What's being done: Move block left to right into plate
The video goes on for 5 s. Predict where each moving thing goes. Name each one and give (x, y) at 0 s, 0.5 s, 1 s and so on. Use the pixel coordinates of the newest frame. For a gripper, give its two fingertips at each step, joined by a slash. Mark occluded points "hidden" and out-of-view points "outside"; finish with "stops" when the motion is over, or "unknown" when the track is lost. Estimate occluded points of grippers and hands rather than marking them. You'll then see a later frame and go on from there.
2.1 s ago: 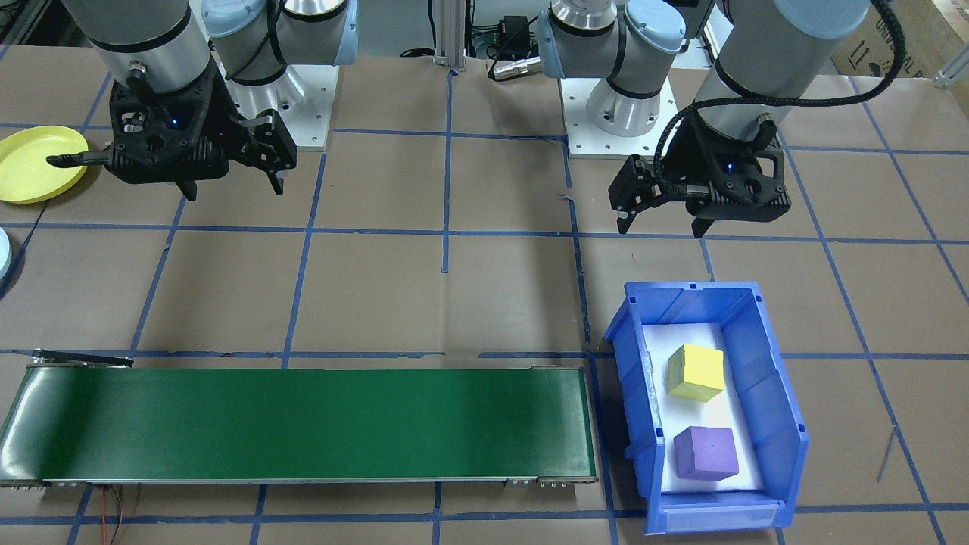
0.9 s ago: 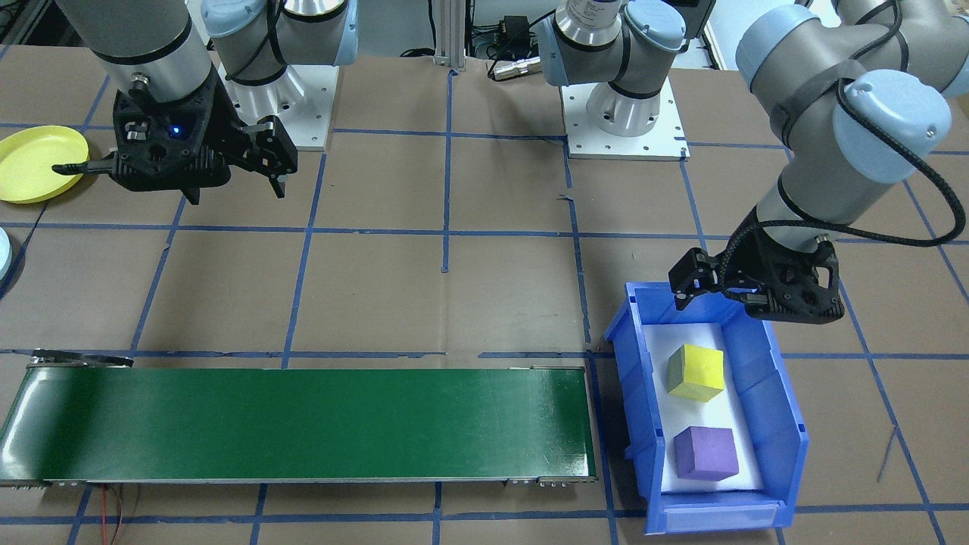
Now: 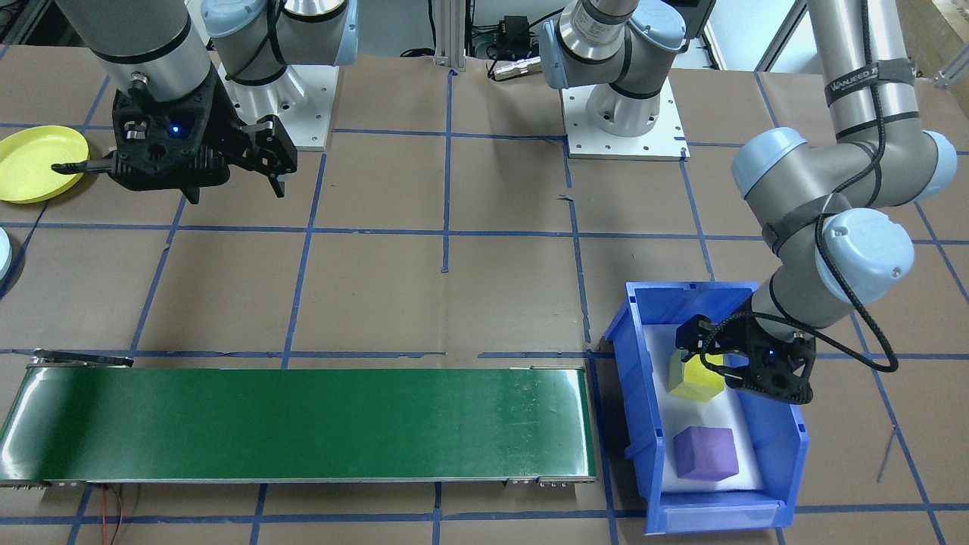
yellow block: (697, 372) (697, 372) (697, 372) (701, 371) (728, 364) (664, 320) (609, 313) (573, 383) (546, 413) (524, 417) (503, 421)
right gripper: (681, 363)/(739, 380) (675, 369)/(729, 387) (672, 374)/(721, 392) (680, 377)/(723, 390) (707, 364)/(753, 373) (642, 319)/(690, 327) (587, 310)/(635, 317) (550, 379)/(599, 386) (561, 407)/(616, 415) (602, 408)/(669, 417) (643, 410)/(721, 419)

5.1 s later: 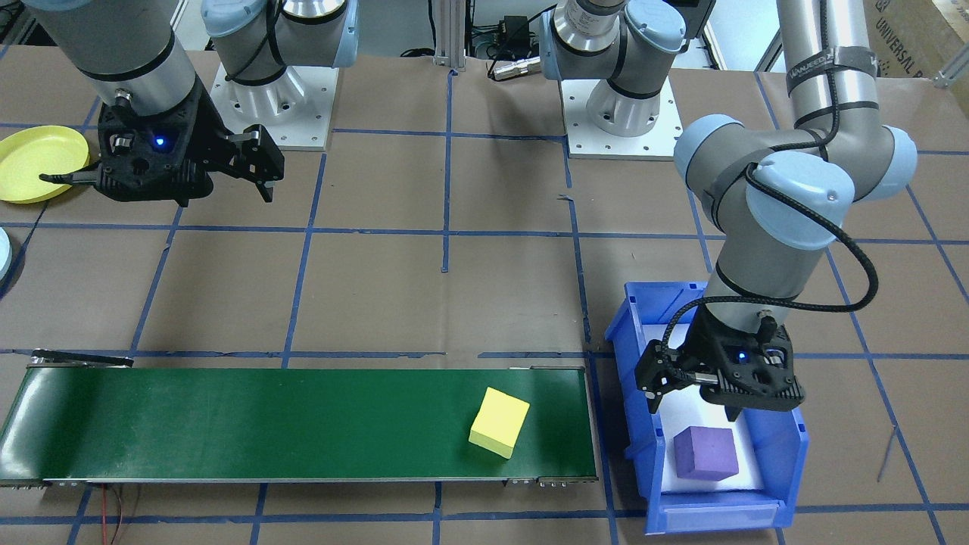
yellow block: (498, 422) (474, 422) (450, 422) (425, 422) (400, 422) (374, 422) (348, 422) (322, 422) (296, 422) (271, 422) (245, 422)
purple block: (706, 453) (706, 453) (706, 453) (706, 453) (706, 453) (706, 453) (706, 453) (706, 453) (722, 422) (724, 396) (655, 407)
left gripper: (183, 207)/(268, 201) (178, 208)/(263, 203) (173, 208)/(257, 205) (167, 209)/(252, 207) (164, 212)/(248, 211) (162, 215)/(244, 215) (174, 262)/(235, 257) (197, 339)/(222, 326) (206, 386)/(226, 373) (214, 422)/(229, 408) (221, 428)/(221, 407)
right gripper: (653, 410)/(733, 419) (659, 416)/(734, 427) (666, 422)/(736, 434) (673, 428)/(737, 441) (677, 434)/(739, 448) (681, 441)/(741, 455) (685, 446)/(740, 458) (688, 449)/(736, 460) (702, 414)/(757, 422) (702, 384)/(763, 390) (632, 394)/(690, 401)

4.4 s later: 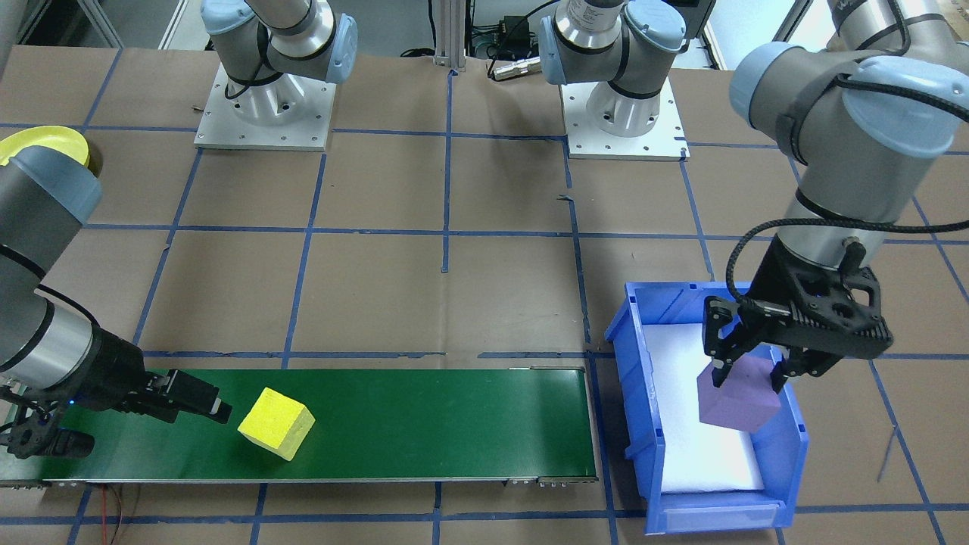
yellow block: (276, 422) (250, 422) (225, 422) (206, 422) hidden hidden hidden (2, 176) (11, 142) (21, 141) (31, 151)
purple block: (737, 394) (668, 405) (607, 418) (570, 432) (552, 434) (535, 437) (517, 439) (492, 439) (468, 439) (443, 439) (418, 439)
left gripper: (212, 421)/(230, 409) (220, 427)/(222, 407) (225, 432)/(216, 405) (224, 433)/(213, 404) outside outside outside (6, 189)/(0, 160) (22, 156)/(13, 128) (29, 180)/(21, 151) (33, 223)/(26, 194)
right gripper: (715, 381)/(777, 388) (645, 392)/(704, 399) (585, 404)/(640, 412) (553, 412)/(607, 420) (563, 377)/(627, 386) (574, 343)/(647, 351) (585, 307)/(667, 316) (609, 258)/(690, 264) stops

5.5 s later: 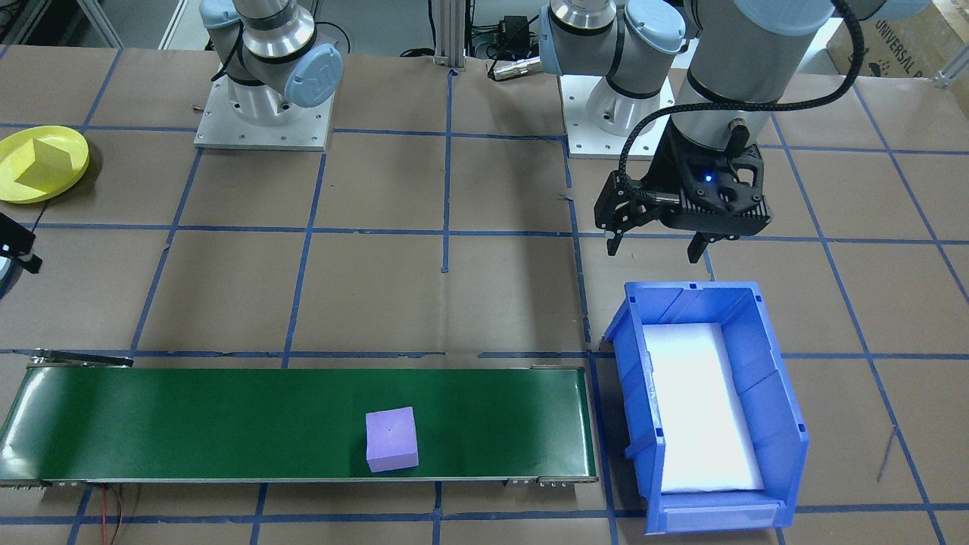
purple block: (391, 439) (367, 439) (343, 439) (318, 439) (292, 439) (267, 439) (241, 439) (214, 439) (187, 439) (168, 438) (140, 432)
left gripper: (38, 269)/(32, 239) (97, 323)/(86, 295) (156, 376)/(141, 351) (183, 397)/(167, 372) (187, 406)/(171, 380) (184, 415)/(168, 387) (181, 423)/(164, 395) (180, 431)/(164, 401) (180, 438)/(165, 406) (180, 438)/(166, 408) (164, 431)/(153, 402)

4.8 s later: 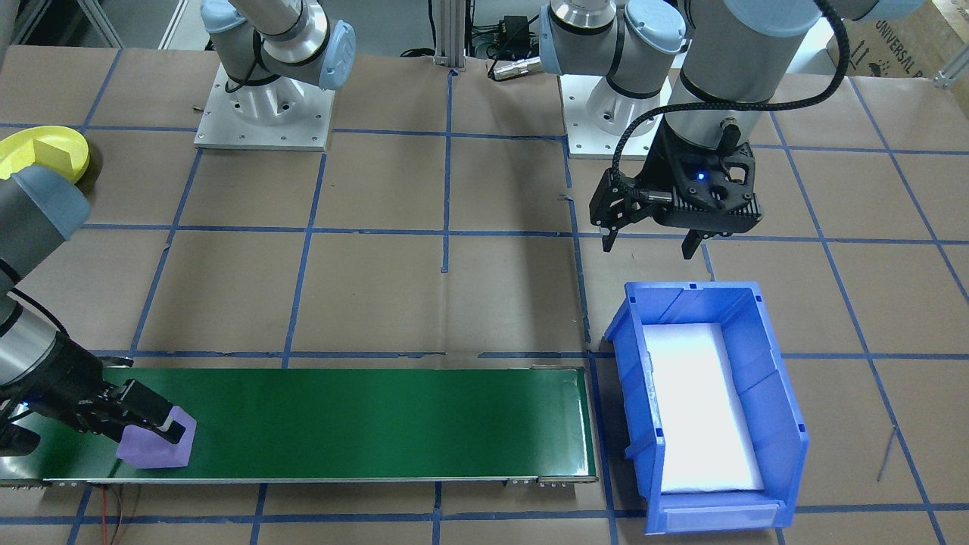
purple block: (156, 438) (108, 420) (60, 403) hidden hidden hidden hidden hidden hidden hidden hidden
left gripper: (180, 438)/(167, 409) (132, 419)/(127, 389) (84, 400)/(87, 369) outside outside outside outside outside outside (122, 189)/(201, 179) (173, 179)/(261, 170)

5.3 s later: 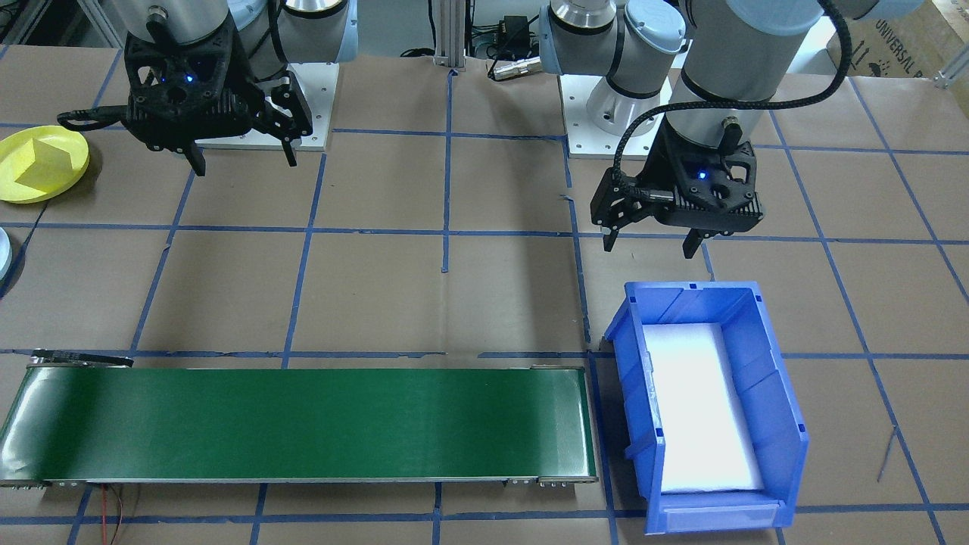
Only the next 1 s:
left gripper: (200, 174)/(292, 165) (179, 186)/(271, 179) (164, 194)/(256, 189)

